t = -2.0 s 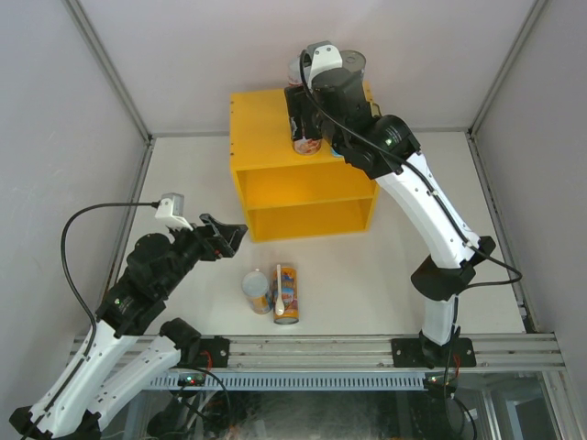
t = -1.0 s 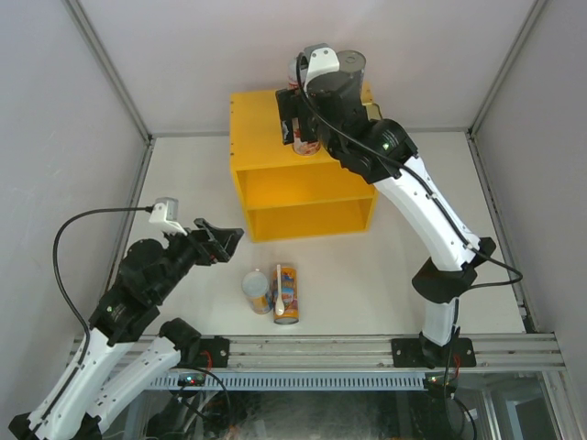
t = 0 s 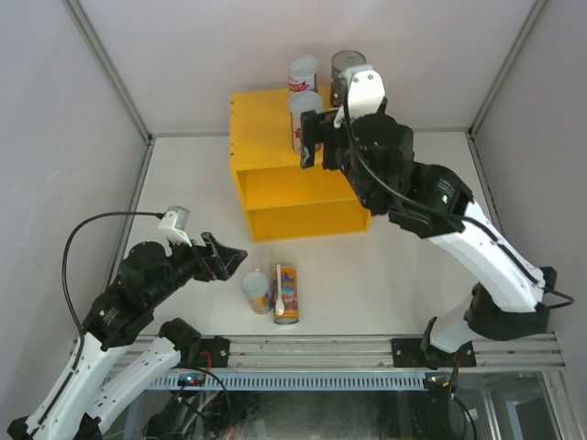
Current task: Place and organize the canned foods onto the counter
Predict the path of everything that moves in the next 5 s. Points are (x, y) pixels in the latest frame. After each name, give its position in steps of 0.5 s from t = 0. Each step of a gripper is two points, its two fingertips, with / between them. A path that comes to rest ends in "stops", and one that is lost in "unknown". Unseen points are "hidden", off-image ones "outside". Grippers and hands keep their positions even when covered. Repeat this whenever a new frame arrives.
robot's left gripper: (221, 251)/(245, 252) (222, 260)/(248, 262) (224, 261)/(251, 266) (234, 263)/(260, 272) (241, 271)/(268, 282) (245, 277)/(273, 289) (245, 279)/(273, 291) (248, 278)/(275, 287) (250, 278)/(273, 286) (248, 278)/(270, 286) (245, 278)/(268, 285)
robot's right gripper: (303, 132)/(345, 122) (309, 190)/(348, 181) (318, 217)/(362, 208) (342, 212)/(384, 211) (337, 212)/(379, 210) (334, 213)/(376, 210) (332, 216)/(373, 211) (331, 215)/(372, 210) (333, 217)/(374, 213) (333, 220)/(373, 215) (333, 222)/(373, 217)

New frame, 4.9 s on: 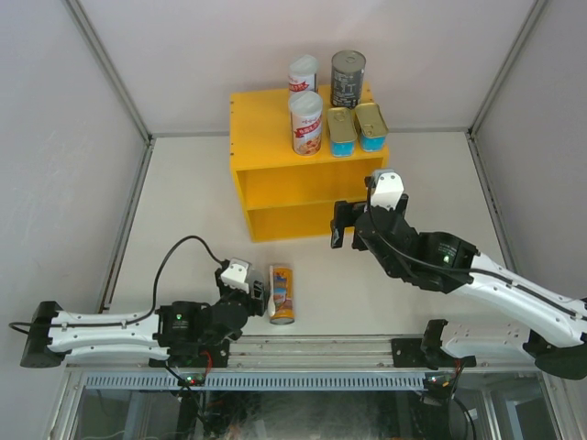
orange can with plastic lid: (253, 291) (251, 289) (248, 283) (243, 269) (235, 247) (225, 198) (224, 146) (232, 116) (248, 105) (254, 98) (256, 93)
robot's left gripper: (246, 278)/(268, 285) (241, 277)/(264, 285) (240, 269)/(264, 278) (235, 254)/(261, 263) (226, 226)/(255, 237) (207, 179)/(240, 187) (210, 126)/(245, 132) (218, 97)/(250, 99) (235, 90)/(264, 91) (237, 83)/(266, 83) (243, 78)/(272, 79)
robot's right gripper: (333, 222)/(373, 217) (335, 229)/(374, 223) (331, 241)/(370, 233) (332, 245)/(370, 238) (331, 246)/(368, 238) (330, 245)/(367, 237) (329, 245)/(366, 237) (326, 245)/(362, 237) (321, 248)/(357, 239) (317, 253)/(352, 243) (318, 254)/(352, 245)

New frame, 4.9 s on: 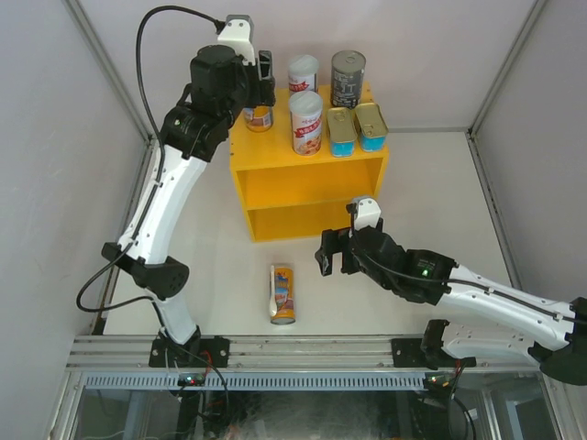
robot's left gripper: (242, 78)/(271, 80) (244, 75)/(273, 76) (239, 66)/(273, 67) (232, 57)/(269, 55) (217, 70)/(255, 68) (215, 173)/(247, 174) (244, 233)/(272, 235) (263, 264)/(291, 264) (266, 272)/(295, 269) (263, 281)/(292, 278) (265, 284)/(293, 280)
robot's right gripper: (317, 254)/(352, 245) (318, 256)/(352, 247) (318, 256)/(351, 247) (318, 256)/(351, 247) (317, 258)/(350, 248) (328, 255)/(363, 249) (338, 257)/(373, 253) (339, 257)/(374, 254) (339, 258)/(375, 255) (336, 260)/(371, 257) (334, 260)/(369, 257)

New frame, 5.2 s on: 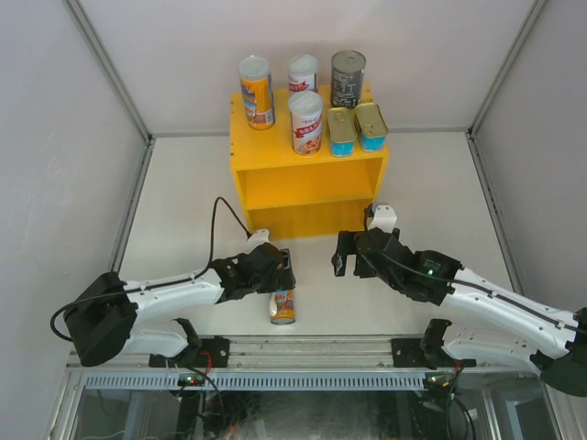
orange can with white spoon: (282, 293) (282, 293) (281, 293) (280, 296) (278, 299) (276, 294) (270, 284) (264, 273) (256, 230) (249, 185) (241, 140)
robot's left gripper: (265, 283)/(293, 280) (269, 281)/(297, 278) (275, 278)/(294, 276) (274, 279)/(294, 277) (274, 282)/(294, 283) (269, 280)/(290, 283) (258, 281)/(280, 287) (250, 255)/(275, 262) (230, 215)/(259, 221) (205, 157)/(239, 160) (217, 117)/(251, 121)

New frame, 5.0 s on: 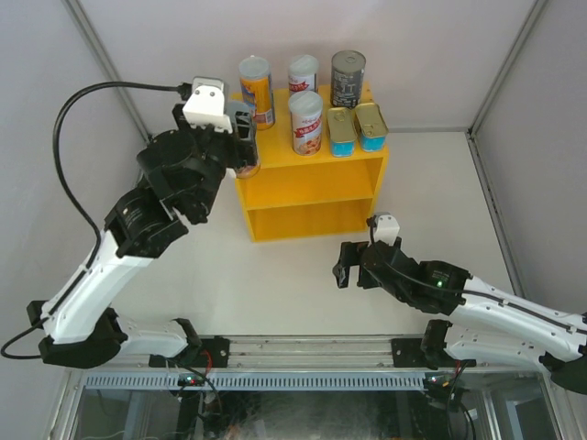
orange can with white spoon: (241, 139) (250, 132) (258, 125) (257, 119) (261, 113) (260, 110) (257, 118) stops
robot's left gripper: (216, 118)/(250, 122) (234, 112)/(264, 116) (239, 105)/(268, 108) (239, 100)/(268, 103) (244, 93)/(272, 97) (243, 89)/(272, 93) (241, 98)/(269, 103) (240, 99)/(269, 103) (241, 98)/(270, 103) (242, 98)/(273, 103) (240, 92)/(277, 97)

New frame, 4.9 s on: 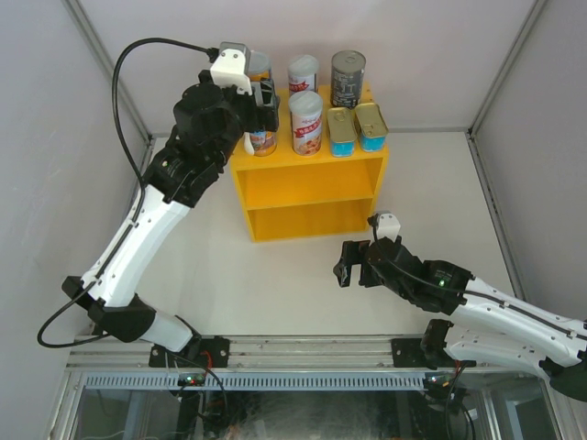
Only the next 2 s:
robot's left gripper: (241, 92)/(277, 97) (230, 88)/(269, 92) (188, 101)/(229, 101) (163, 180)/(195, 169) (174, 216)/(202, 205)
robot's right gripper: (335, 269)/(369, 264) (335, 270)/(368, 264) (342, 267)/(376, 263) (397, 242)/(436, 253) (422, 247)/(462, 263)

